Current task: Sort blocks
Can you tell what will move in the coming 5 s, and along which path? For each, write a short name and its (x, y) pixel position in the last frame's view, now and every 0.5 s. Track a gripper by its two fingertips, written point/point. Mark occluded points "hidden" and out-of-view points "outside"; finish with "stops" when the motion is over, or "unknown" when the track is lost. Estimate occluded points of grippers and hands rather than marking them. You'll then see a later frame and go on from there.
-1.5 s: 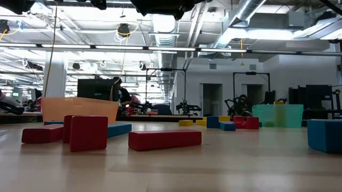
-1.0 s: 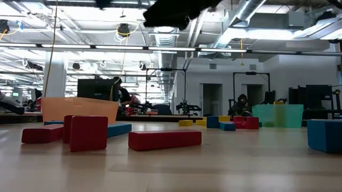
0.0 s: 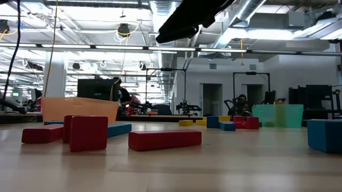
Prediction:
robot's left gripper: outside outside outside outside outside (75, 28)/(59, 23) (111, 43)/(104, 44) (124, 61)/(115, 59) (134, 52)/(125, 49) stops
robot's right gripper: (161, 31)/(158, 39) (164, 33)/(160, 40) (164, 32)/(160, 40) (166, 30)/(161, 39) (168, 33)/(163, 41) (192, 56)/(184, 61) (237, 79)/(224, 83) (326, 85)/(297, 89) outside/(314, 76) outside/(326, 119) outside/(320, 124)

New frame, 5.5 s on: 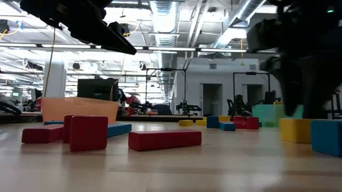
yellow rectangular block: (307, 131) (298, 130) (289, 130) (283, 130) (283, 130) (273, 116) (234, 58) (212, 39) (206, 53) (230, 66) (254, 78)
robot's left gripper: (134, 52)/(125, 48) (133, 54)/(123, 51) (132, 54)/(123, 50) (132, 54)/(123, 50) (132, 54)/(122, 51) (134, 52)/(124, 48) (149, 20)/(140, 18) outside (150, 15)/(139, 12) (146, 26)/(134, 24) (143, 32)/(131, 30)
robot's right gripper: (306, 119)/(288, 115) (300, 102)/(284, 102) (311, 121)/(296, 119) (301, 123)/(285, 122) (299, 147)/(282, 141) (285, 130)/(277, 129) (232, 54)/(226, 62) (194, 24)/(191, 34) (203, 58)/(205, 59) (233, 66)/(236, 67) (254, 76)/(259, 76)

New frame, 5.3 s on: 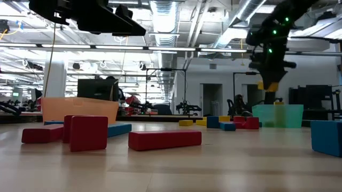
yellow rectangular block: (268, 86) (267, 100) (266, 114) (267, 118) (268, 122) stops
robot's left gripper: (143, 32)/(131, 30) (144, 32)/(132, 29) (142, 35)/(130, 32) (142, 35)/(130, 32) (142, 36)/(130, 32) (142, 37)/(132, 33) (135, 53)/(125, 49) (122, 76)/(115, 74) (103, 93)/(98, 91) (90, 117)/(87, 119) (91, 129)/(89, 131)
robot's right gripper: (265, 91)/(271, 90) (265, 105)/(271, 104) (266, 114)/(272, 112) (265, 114)/(273, 112) (263, 108)/(272, 107) (256, 78)/(263, 79) (249, 53)/(252, 57) (253, 39)/(250, 48) (264, 59)/(254, 67) (270, 73)/(256, 79) (277, 70)/(260, 77)

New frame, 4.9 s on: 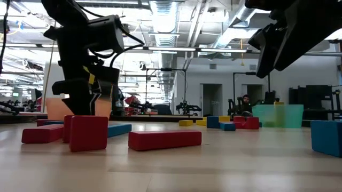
flat red block: (44, 134) (44, 134) (44, 134) (44, 134) (44, 134) (44, 134) (38, 134) (37, 134) (58, 119) (88, 80) (109, 46)
robot's left gripper: (90, 130)/(87, 133) (93, 126)/(90, 128) (90, 125)/(86, 128) (90, 116)/(84, 117) (83, 91)/(55, 86) (66, 100)/(28, 103) (64, 127)/(22, 134) (50, 136)/(18, 140) (54, 132)/(36, 134) (118, 47)/(111, 48) (117, 38)/(117, 39)
robot's right gripper: (277, 70)/(260, 77) (275, 68)/(258, 75) (275, 68)/(258, 75) (273, 67)/(256, 74) (270, 63)/(253, 71) (265, 56)/(248, 66) (260, 56)/(244, 65) stops

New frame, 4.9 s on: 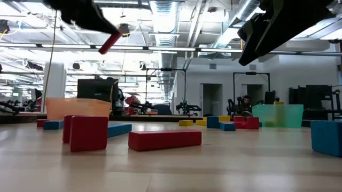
flat red block: (110, 42) (103, 66) (103, 69) (107, 58) (110, 53) (112, 48) (118, 44) (128, 40) (135, 37) (130, 34) (125, 31)
robot's left gripper: (119, 33)/(118, 34) (107, 60)/(108, 60) (106, 63)/(107, 62) (108, 42)/(108, 39) (107, 34)/(108, 31) (112, 37)/(112, 34) (120, 35)/(121, 32) (127, 28)/(128, 24) (128, 37)/(129, 33) (124, 30)/(124, 26) (131, 39)/(127, 31)
robot's right gripper: (259, 54)/(243, 64) (259, 54)/(243, 63) (225, 31)/(213, 42) (163, 11)/(165, 20) (126, 32)/(133, 36) (112, 39)/(121, 41) (112, 40)/(122, 43) (121, 51)/(127, 52) (122, 57)/(124, 57) (115, 62)/(117, 62) (105, 55)/(106, 56)

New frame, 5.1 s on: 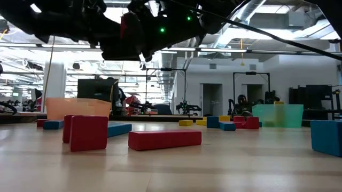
flat red block: (125, 30) (128, 39) (130, 42) (130, 43) (130, 43) (128, 43) (117, 44) (101, 69) (97, 86) (97, 101) (97, 109)
robot's left gripper: (134, 40)/(130, 31) (126, 39)/(121, 32) (134, 39)/(129, 31) (134, 37)/(131, 31) (135, 34)/(133, 30) (133, 36)/(132, 35) (119, 37)/(119, 36) (102, 66)/(103, 66) (97, 83)/(99, 83) (103, 92)/(104, 92) (104, 100)/(106, 101)
robot's right gripper: (104, 56)/(106, 57) (108, 61)/(110, 62) (109, 60)/(110, 61) (109, 61)/(111, 62) (109, 61)/(111, 62) (110, 63)/(112, 64) (117, 76)/(121, 78) (117, 78)/(124, 83) (115, 79)/(122, 83) stops

